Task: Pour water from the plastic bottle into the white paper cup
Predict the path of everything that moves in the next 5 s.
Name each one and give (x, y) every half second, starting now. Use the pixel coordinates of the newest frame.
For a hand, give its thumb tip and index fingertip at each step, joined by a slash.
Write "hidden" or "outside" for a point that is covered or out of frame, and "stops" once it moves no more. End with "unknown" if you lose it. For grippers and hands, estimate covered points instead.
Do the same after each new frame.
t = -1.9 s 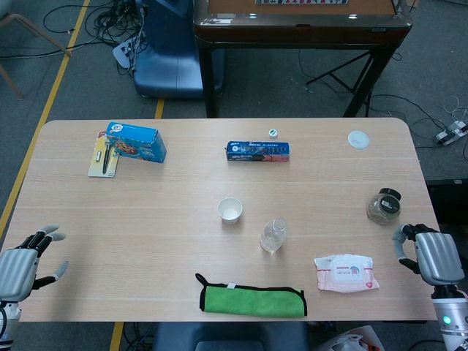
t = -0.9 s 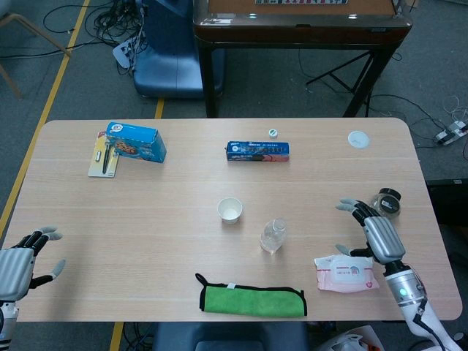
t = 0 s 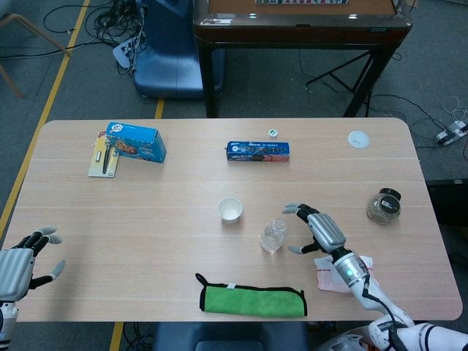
clear plastic bottle: (273, 235) (273, 235) (270, 236) (267, 235) (268, 230) (277, 216) (282, 202) (275, 192) (270, 186) (267, 185) (265, 185)
left robot hand: (63, 261)/(61, 241) (61, 261)/(58, 241) (58, 260)/(55, 240) (56, 259)/(52, 240) stops
right robot hand: (290, 248)/(282, 211) (275, 249)/(267, 214) (269, 251)/(260, 216) (264, 250)/(257, 219) (264, 243)/(260, 219) (273, 230)/(268, 205) (284, 214)/(279, 189) (281, 205)/(275, 182) (279, 198)/(272, 177) (276, 196)/(268, 176) (268, 195)/(262, 177)

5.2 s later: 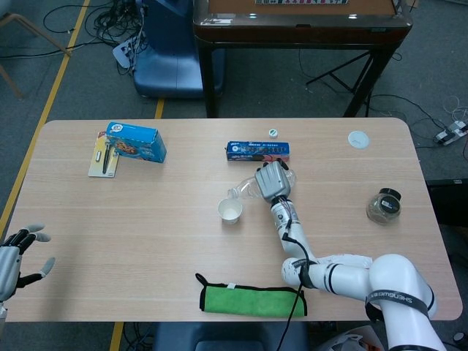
clear plastic bottle: (264, 185) (266, 184) (272, 183) (273, 181) (273, 179) (272, 178) (270, 179) (270, 183) (271, 188) (279, 193) (285, 200)
left robot hand: (53, 258)/(50, 239) (53, 258)/(50, 239) (54, 259)/(50, 239) (54, 259)/(50, 240) (54, 259)/(50, 240) (54, 259)/(50, 240) (54, 259)/(50, 240) (54, 259)/(50, 241) (54, 260)/(50, 245) (57, 261)/(53, 247) (58, 262)/(55, 247)
right robot hand: (265, 195)/(259, 178) (264, 195)/(258, 178) (268, 195)/(261, 178) (268, 194)/(261, 177) (268, 193)/(259, 176) (267, 192)/(258, 175) (265, 193)/(257, 176) (270, 196)/(262, 177) (281, 200)/(274, 178) (281, 206)/(277, 182) (280, 214)/(279, 189)

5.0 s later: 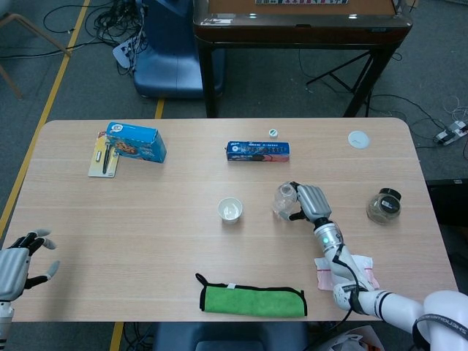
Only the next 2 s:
right robot hand: (280, 214)/(279, 189) (280, 219)/(282, 194) (287, 220)/(288, 188) (309, 223)/(308, 185) (331, 230)/(328, 190)

